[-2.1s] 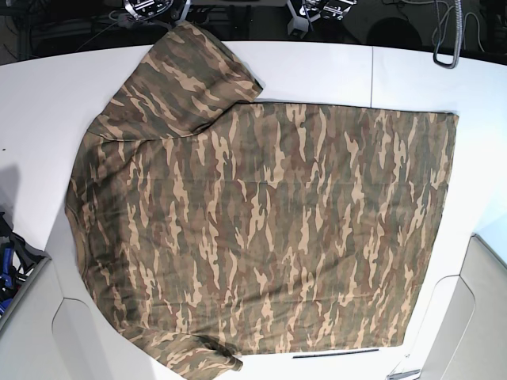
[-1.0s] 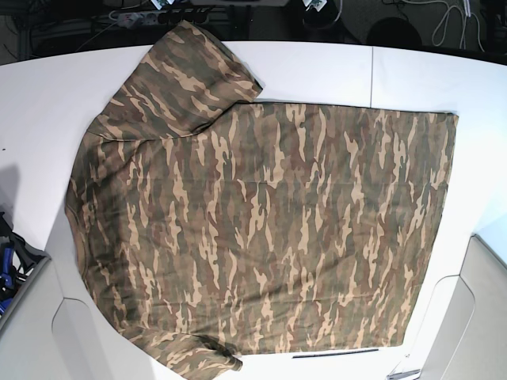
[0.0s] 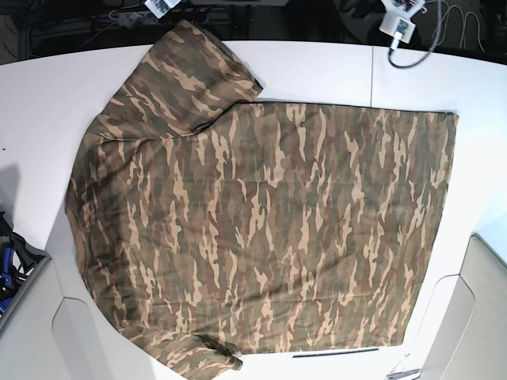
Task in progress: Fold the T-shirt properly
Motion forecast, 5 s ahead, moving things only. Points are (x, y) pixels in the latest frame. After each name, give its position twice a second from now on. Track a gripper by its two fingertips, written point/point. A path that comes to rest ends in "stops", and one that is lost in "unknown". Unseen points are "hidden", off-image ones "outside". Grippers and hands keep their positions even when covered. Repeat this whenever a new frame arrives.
camouflage T-shirt: (250, 212) (250, 212) (250, 212) (250, 212) (250, 212) (250, 212) (250, 213) (249, 215) (246, 234) (244, 258) (245, 267)
robot's left gripper: (348, 20)/(335, 13) (393, 60)/(379, 54) (431, 100)/(401, 89) (451, 122)/(423, 116) (471, 134)/(443, 134) (456, 123)/(432, 128) (438, 129)/(414, 131) (424, 149)/(423, 149) (432, 190)/(430, 190) (448, 234)/(446, 234) (437, 244)/(435, 244)
robot's right gripper: outside (185, 25)/(170, 34) (124, 58)/(97, 66) (145, 65)/(121, 69) (172, 65)/(149, 71) (173, 65)/(151, 71) (173, 65)/(151, 71) (163, 70)/(162, 71) (134, 145)/(133, 145) (124, 215)/(123, 215) (122, 264)/(121, 264)

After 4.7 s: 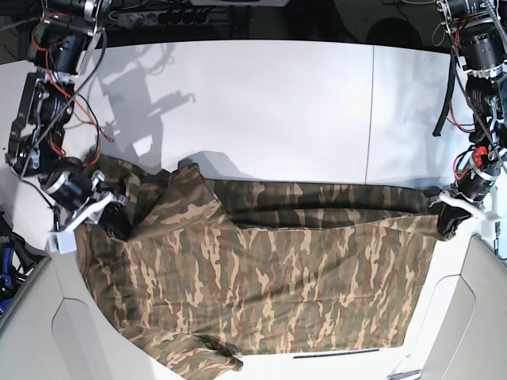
camouflage T-shirt: (244, 265) (245, 269) (246, 273) (246, 275) (246, 275) (246, 275) (246, 275) (246, 275) (246, 275) (244, 266) (243, 248)
robot's left gripper: (441, 237)/(439, 238) (435, 249)/(433, 250) (434, 245)/(420, 249) (462, 234)/(451, 242) (454, 220)/(441, 230) (444, 218)/(427, 227) (425, 218)/(409, 227) (421, 219)/(413, 223) (415, 223)/(413, 224) (419, 223)/(417, 224) (423, 199)/(421, 199)
robot's right gripper: (124, 234)/(124, 234) (118, 278)/(118, 278) (134, 270)/(109, 264) (89, 263)/(66, 253) (68, 208)/(50, 194) (83, 207)/(65, 193) (88, 207)/(72, 193) (108, 206)/(95, 198) (106, 198)/(105, 197) (110, 191)/(109, 190) (106, 161)/(105, 161)

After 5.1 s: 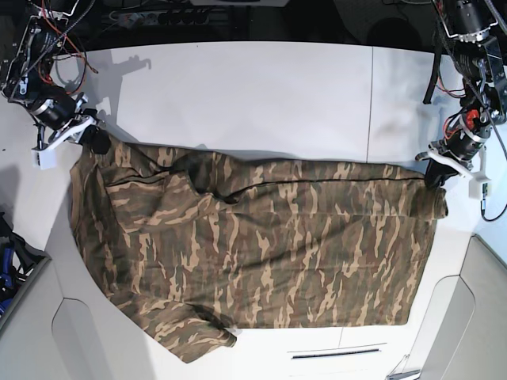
camouflage T-shirt: (243, 242) (242, 216) (242, 199) (239, 185) (239, 176) (239, 172) (239, 169) stops
robot's left gripper: (427, 191)/(425, 191) (431, 165)/(430, 164) (426, 146)/(424, 146) (429, 129)/(427, 128) (428, 116)/(426, 116) (424, 97)/(422, 97) (426, 98)/(419, 96) (466, 112)/(448, 110) outside/(488, 161) (480, 212)/(461, 215) (445, 224)/(428, 229)
robot's right gripper: (105, 152)/(104, 151) (97, 119)/(96, 119) (92, 99)/(91, 99) (77, 92)/(76, 92) (79, 77)/(78, 77) (80, 74)/(79, 73) (83, 70)/(76, 68) (46, 91)/(32, 84) outside (55, 226)/(38, 220) (73, 237)/(58, 227)

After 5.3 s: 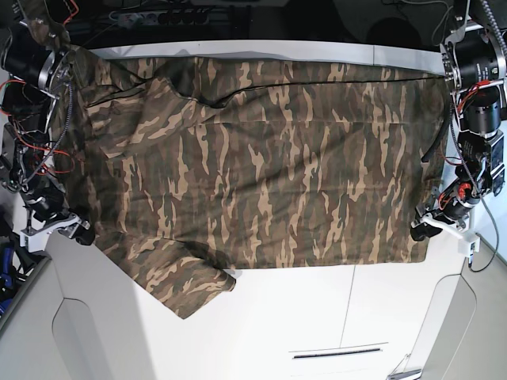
camouflage T-shirt: (239, 166) (240, 166) (240, 160) (239, 151) (236, 135) (234, 133) (235, 133) (236, 131) (238, 129) (240, 118) (240, 109)
robot's left gripper: (424, 232)/(407, 237) (415, 232)/(408, 235) (412, 236)/(411, 236) (435, 223)/(433, 223) (426, 192)/(424, 191) (418, 190)/(417, 189) (418, 190)/(417, 190) (418, 190)/(417, 190) (419, 186)/(418, 186) (436, 161)/(435, 160) (447, 147)/(446, 146)
robot's right gripper: (93, 238)/(77, 230) (113, 235)/(111, 234) (119, 236)/(118, 236) (103, 207)/(101, 207) (89, 176)/(86, 176) (88, 217)/(62, 215) (128, 231)/(104, 225) (169, 223)/(166, 223) (148, 217)/(147, 217) (122, 164)/(121, 164) (108, 132)/(107, 132)

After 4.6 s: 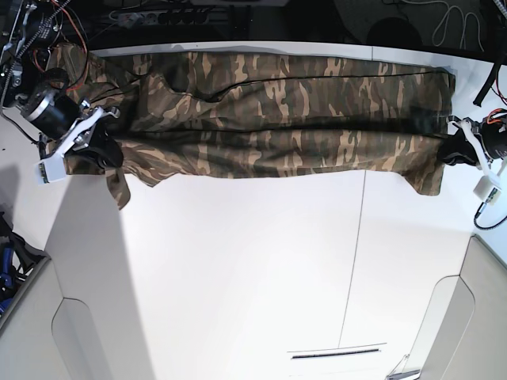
camouflage T-shirt: (241, 116) (240, 108) (239, 103) (239, 103) (239, 103) (239, 103) (239, 103) (238, 106) (252, 127) (246, 134) (231, 130)
robot's left gripper: (438, 160)/(436, 159) (449, 141)/(441, 135) (459, 141)/(443, 134) (466, 123)/(448, 120) (467, 122)/(449, 120) (465, 118)/(448, 118) (442, 117)/(425, 115) (426, 115)/(423, 115) (441, 185)/(438, 184) (423, 212)/(420, 211) (324, 178)/(307, 161)
robot's right gripper: (116, 164)/(115, 165) (108, 123)/(107, 123) (112, 124)/(88, 127) (104, 139)/(104, 139) (130, 121)/(130, 121) (131, 121)/(131, 121) (132, 119)/(132, 119) (136, 121)/(136, 121) (108, 146)/(108, 146) (85, 147)/(85, 147) (90, 139)/(80, 138)

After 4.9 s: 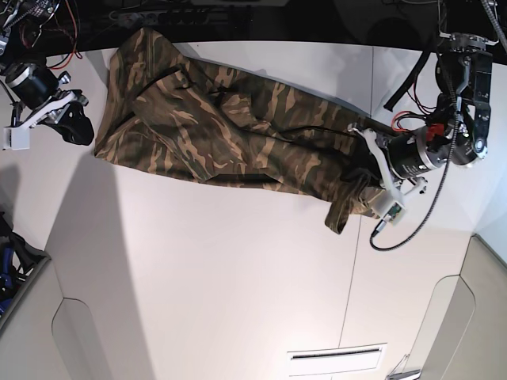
camouflage T-shirt: (230, 129) (235, 132) (240, 134) (243, 136) (243, 136) (244, 136) (243, 138) (211, 158) (153, 195) (219, 188) (245, 182)
robot's left gripper: (339, 179)/(336, 177) (297, 150)/(279, 129) (297, 151)/(278, 130) (297, 151)/(278, 130) (297, 151)/(278, 130) (297, 141)/(278, 120) (303, 159)/(283, 136) (372, 189)/(348, 172) (359, 150)/(336, 134) (360, 147)/(337, 132) (355, 147)/(334, 130)
robot's right gripper: (87, 142)/(81, 141) (99, 113)/(85, 110) (140, 104)/(128, 101) (147, 102)/(136, 100) (152, 105)/(139, 102) (173, 117)/(159, 114) (182, 124)/(181, 124) (94, 144)/(92, 143) (68, 218)/(66, 218) (256, 200)/(247, 208) (312, 149)/(293, 178)

